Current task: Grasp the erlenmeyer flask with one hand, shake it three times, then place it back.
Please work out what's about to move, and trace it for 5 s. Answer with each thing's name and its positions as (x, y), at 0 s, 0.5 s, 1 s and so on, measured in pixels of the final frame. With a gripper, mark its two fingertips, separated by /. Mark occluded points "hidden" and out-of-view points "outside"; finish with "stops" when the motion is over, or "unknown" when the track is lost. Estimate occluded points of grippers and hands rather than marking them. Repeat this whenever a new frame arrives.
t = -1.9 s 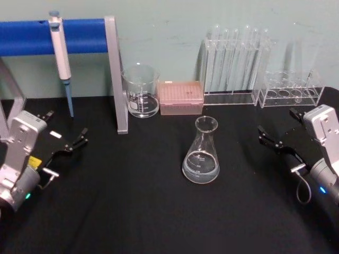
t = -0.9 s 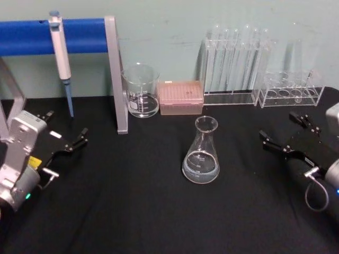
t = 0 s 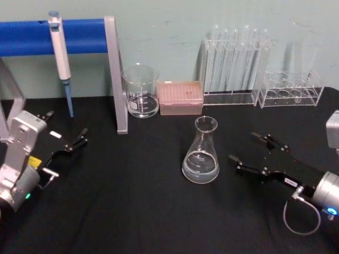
glass erlenmeyer flask: (202, 153) (202, 153) (202, 153) (202, 153) (202, 153) (202, 153) (202, 153) (202, 153) (202, 154) (202, 148) (206, 135)
robot's right gripper: (232, 159)/(254, 137) (214, 155)/(234, 134) (203, 146)/(221, 125) (196, 144)/(214, 122) (194, 144)/(212, 122) (194, 143)/(212, 122) (195, 142)/(211, 123) (198, 138)/(207, 127) (199, 137)/(207, 127) (199, 133)/(207, 124) (203, 110)/(214, 102)

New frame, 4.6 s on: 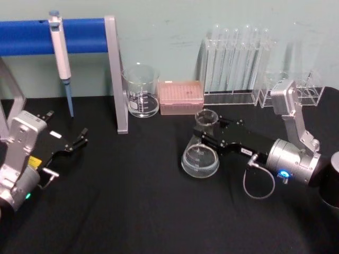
glass erlenmeyer flask: (202, 147) (207, 132) (208, 120) (190, 128) (161, 148) (169, 139) (224, 115) (229, 114) (189, 126) (169, 139) (198, 125)
robot's right gripper: (198, 129)/(207, 120) (205, 106)/(217, 97) (207, 101)/(220, 93) (186, 110)/(197, 99) (148, 139)/(156, 124) (155, 128)/(165, 115) (226, 91)/(241, 84) (249, 87)/(264, 81) (186, 108)/(199, 97) (156, 129)/(167, 114) (191, 105)/(204, 94)

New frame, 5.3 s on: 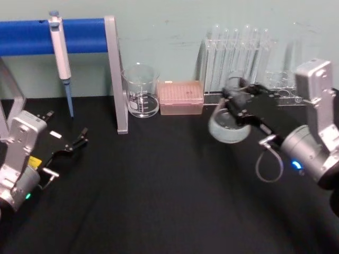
glass erlenmeyer flask: (232, 111) (245, 108) (197, 125) (172, 138) (174, 137) (197, 123) (240, 105) (232, 108) (212, 118) (192, 129) (177, 137)
robot's right gripper: (229, 92)/(244, 84) (242, 89)/(257, 82) (188, 108)/(200, 98) (165, 122)/(176, 109) (167, 121)/(177, 109) (193, 103)/(206, 93) (245, 84)/(260, 78) (220, 90)/(234, 83) (174, 117)/(184, 106) (170, 119)/(180, 107) (173, 119)/(183, 108)

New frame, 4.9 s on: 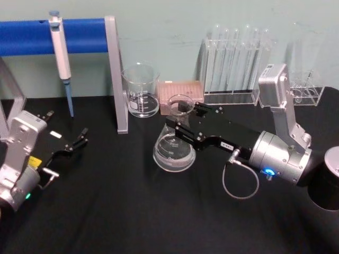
glass erlenmeyer flask: (176, 137) (179, 141) (179, 150) (178, 158) (177, 162) (179, 165) stops
robot's right gripper: (172, 119)/(182, 108) (175, 122)/(185, 110) (174, 134)/(183, 122) (172, 142)/(180, 130) (171, 147)/(179, 135) (173, 149)/(181, 137) (173, 150)/(181, 139) (173, 151)/(181, 140) (174, 150)/(182, 139) (174, 151)/(181, 139) (171, 154)/(184, 136)

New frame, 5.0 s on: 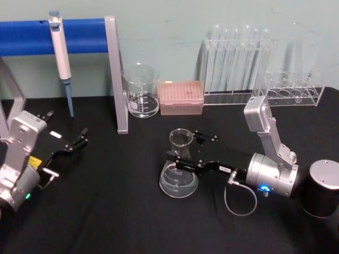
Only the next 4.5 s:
robot's right gripper: (171, 154)/(184, 136) (169, 158)/(186, 133) (174, 161)/(191, 136) (212, 163)/(230, 140) (235, 120)/(262, 103) (233, 117)/(262, 108) (230, 127)/(258, 118) stops

